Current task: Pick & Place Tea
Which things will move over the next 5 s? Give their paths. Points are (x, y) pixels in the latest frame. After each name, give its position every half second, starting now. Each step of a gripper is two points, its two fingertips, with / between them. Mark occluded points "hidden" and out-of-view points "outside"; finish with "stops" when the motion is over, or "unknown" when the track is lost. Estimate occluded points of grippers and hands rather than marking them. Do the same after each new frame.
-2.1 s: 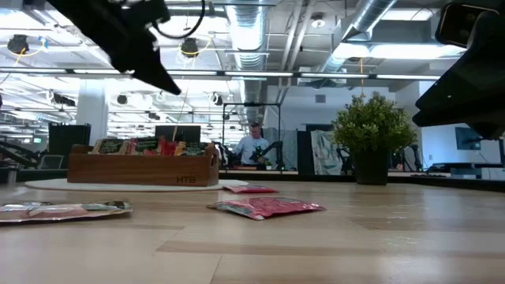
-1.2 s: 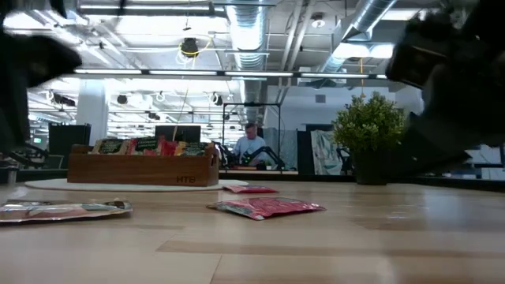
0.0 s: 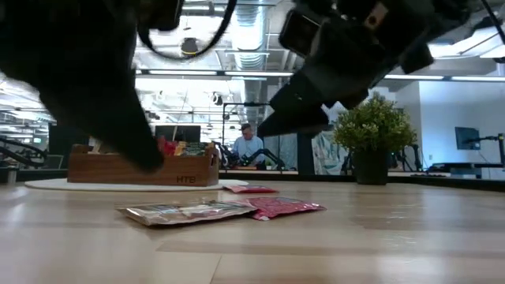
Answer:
tan tea packet: (187, 212) (226, 208) (237, 200) (233, 199) (229, 203) (230, 197) (234, 181) (238, 166) (249, 142) (300, 116) (337, 120)
red tea packet: (267, 207) (290, 206) (308, 206) stops
robot's left gripper: (162, 165)/(164, 162) (192, 211)/(194, 212) (209, 211)/(211, 213) (226, 167)/(229, 169) (198, 123)/(200, 123) (193, 194)/(195, 196) (198, 215)/(200, 217) (208, 182)/(210, 184) (210, 111)/(220, 110) (280, 111)/(282, 95) (318, 71)/(314, 33)
robot's right gripper: (273, 107)/(262, 130) (299, 170)/(282, 201) (283, 194)/(283, 212) (269, 206)/(269, 207) (282, 183)/(282, 183) (284, 178)/(275, 174) (289, 195)/(259, 161) (276, 161)/(275, 159) (281, 125)/(281, 125) (324, 90)/(324, 90) (348, 80)/(348, 80)

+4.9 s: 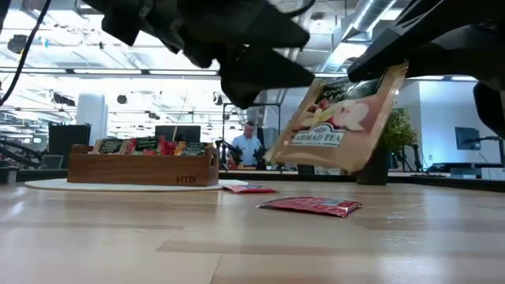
tan tea packet: (338, 121) (334, 118) (295, 115) (203, 114) (110, 113) (115, 125) (117, 133) (114, 137) (110, 143) (107, 149) (106, 151)
robot's left gripper: (314, 79)/(308, 44) (328, 104)/(327, 75) (334, 82)/(335, 80) (194, 75)/(194, 75) (121, 93)/(121, 93) (127, 112)/(127, 112) (125, 119)/(125, 119) (125, 120)/(126, 121) (131, 110)/(133, 116) (178, 44)/(179, 43) (222, 69)/(223, 69)
robot's right gripper: (348, 80)/(348, 80) (345, 73)/(345, 73) (344, 73)/(344, 73) (369, 63)/(360, 32) (366, 65)/(358, 37) (363, 62)/(357, 40) (366, 61)/(359, 39) (366, 61)/(360, 38) (366, 61)/(360, 39) (354, 136)/(342, 117) (380, 138)/(368, 126)

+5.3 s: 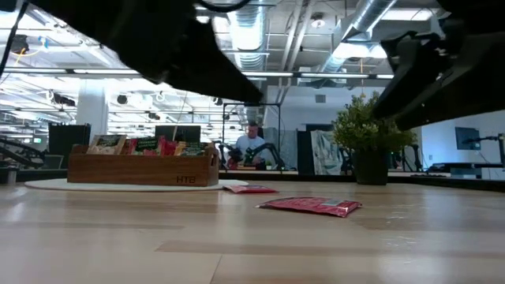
red tea packet: (310, 206) (310, 206) (310, 206) (305, 202) (295, 188) (294, 182) (292, 175) (303, 138) (335, 55) (354, 2) (360, 0)
robot's left gripper: (257, 96)/(259, 96) (320, 114)/(320, 114) (308, 159)/(308, 159) (280, 210)/(280, 210) (278, 217)/(278, 217) (277, 219)/(277, 219) (279, 215)/(279, 215) (242, 136)/(245, 138) (241, 85)/(240, 109) outside outside
robot's right gripper: (394, 125)/(373, 117) (397, 212)/(351, 179) (354, 204)/(327, 176) (356, 211)/(328, 184) (331, 181)/(313, 155) (333, 175)/(322, 160) (322, 189)/(317, 183) (331, 176)/(331, 176) (359, 111)/(359, 111) outside outside

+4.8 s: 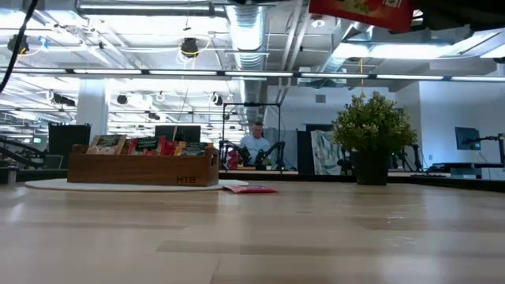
red tea packet: (361, 0) (359, 0) (326, 8) (315, 11) (288, 4) (240, 30) (189, 81) (139, 132) (139, 138) (138, 144) (140, 146)
robot's left gripper: outside outside (309, 5)/(309, 5) (306, 9)/(306, 9) outside (216, 64)/(216, 64) (147, 106)/(147, 106) (133, 125)/(133, 125) (130, 139)/(130, 139) (133, 143)/(133, 143) (137, 143)/(137, 143)
robot's right gripper: outside outside (375, 63)/(357, 69) (329, 28)/(325, 31) (355, 41)/(351, 42) (353, 81)/(347, 80) (353, 97)/(344, 94) stops

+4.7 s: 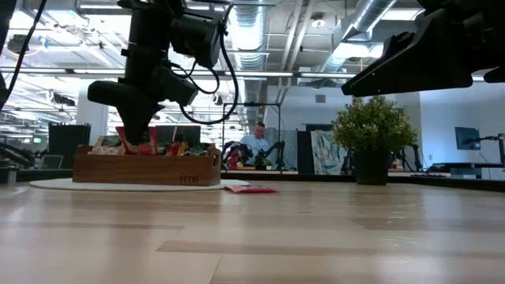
red tea packet: (138, 146) (142, 146) (143, 145) (148, 152) stops
red tea packet: (251, 189) (252, 189) (252, 189) (252, 189) (252, 189) (252, 189) (252, 189) (251, 188) (245, 187) (248, 162) (300, 76)
robot's left gripper: (133, 143)/(133, 143) (139, 143)/(139, 143) (140, 140)/(136, 144) (158, 130)/(153, 139) (186, 119)/(183, 126) (258, 102)/(262, 103) (285, 145)/(293, 150) (258, 179)/(266, 190) (253, 194)/(254, 195) (257, 152)/(257, 152) (291, 67)/(291, 67)
robot's right gripper: (353, 93)/(343, 92) (353, 93)/(343, 92) (353, 93)/(343, 92) (353, 92)/(343, 92) (353, 92)/(343, 92) (362, 119)/(349, 112) (411, 118)/(389, 110) (404, 118)/(389, 112) (404, 117)/(389, 111) (417, 120)/(399, 116) (410, 102)/(389, 106)

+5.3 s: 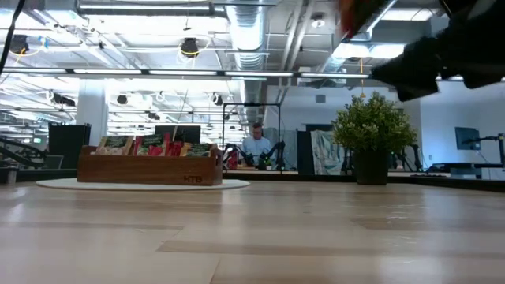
red tea packet: (363, 4) (362, 39) (361, 74) (358, 103) (346, 112) (340, 109) (320, 73) (289, 22) (285, 1) (295, 0) (290, 0)
robot's left gripper: outside outside outside (295, 32)/(320, 16) (332, 104)/(358, 99) (351, 118)/(352, 118) (324, 112)/(324, 112) (292, 55)/(292, 55) outside outside outside
robot's right gripper: (405, 62)/(374, 78) outside outside (378, 119)/(378, 119) (367, 129)/(367, 129) (368, 122)/(368, 122) (389, 148)/(377, 148) (395, 135)/(372, 140) (329, 20)/(319, 43) outside outside

